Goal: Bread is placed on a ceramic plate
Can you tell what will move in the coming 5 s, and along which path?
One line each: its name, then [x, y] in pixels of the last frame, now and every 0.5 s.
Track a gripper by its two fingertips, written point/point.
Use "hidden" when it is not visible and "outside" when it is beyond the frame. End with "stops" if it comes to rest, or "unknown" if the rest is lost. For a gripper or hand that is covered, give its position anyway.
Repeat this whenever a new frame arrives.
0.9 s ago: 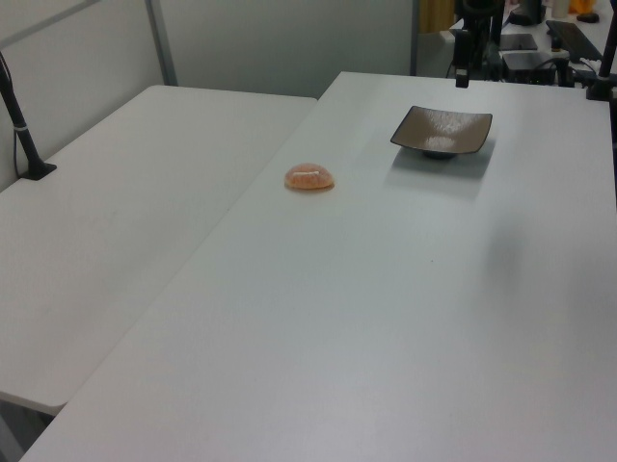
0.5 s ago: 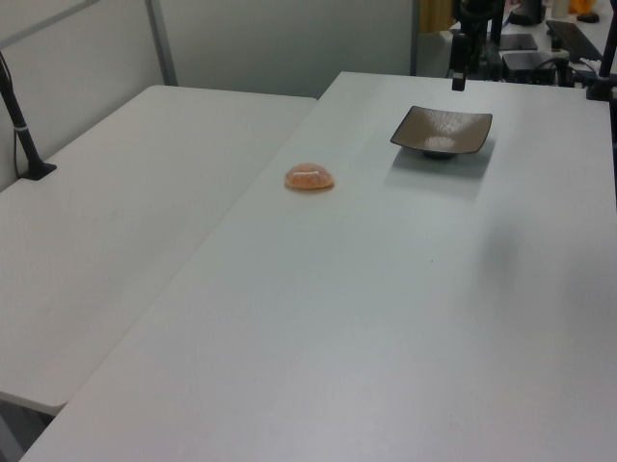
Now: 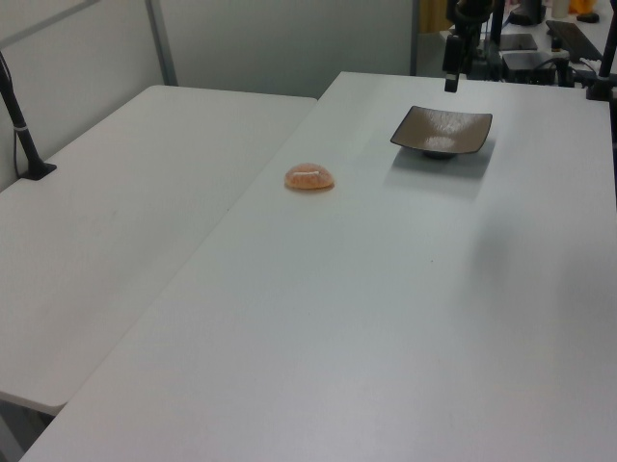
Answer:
orange bread roll: [309, 177] [309, 177] [309, 177] [309, 177] [309, 177] [309, 176] [309, 174] [306, 153] [317, 116] [360, 96] [400, 108]
gripper: [464, 75]/[451, 92] [418, 94]/[405, 112] [364, 112]/[350, 132] [340, 132]/[328, 157] [328, 153]/[318, 179] [326, 157]/[315, 183] [324, 165]/[318, 183] [319, 154]/[316, 160] [327, 115]/[325, 120] [374, 92]/[371, 97] [414, 107]/[411, 112]

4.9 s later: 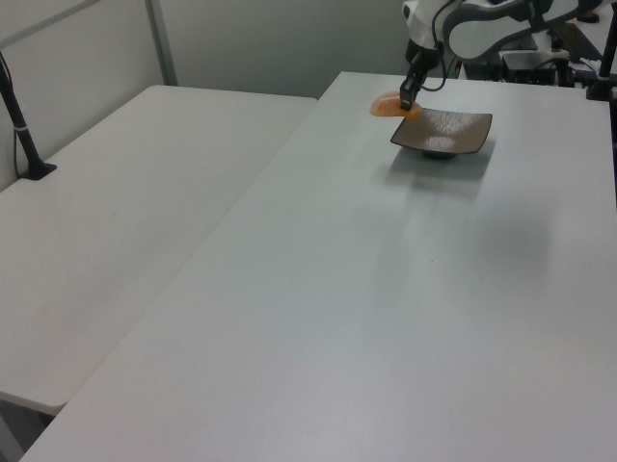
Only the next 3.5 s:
orange bread roll: [396, 106] [419, 117] [422, 131] [425, 134] [431, 125] [430, 128] stops
gripper: [409, 104]/[406, 109] [432, 115]/[428, 119] [439, 127]/[432, 137] [450, 114]/[435, 135] [463, 72]/[444, 91] [481, 41]/[463, 55] [463, 71]/[450, 88] [465, 90]/[454, 109]

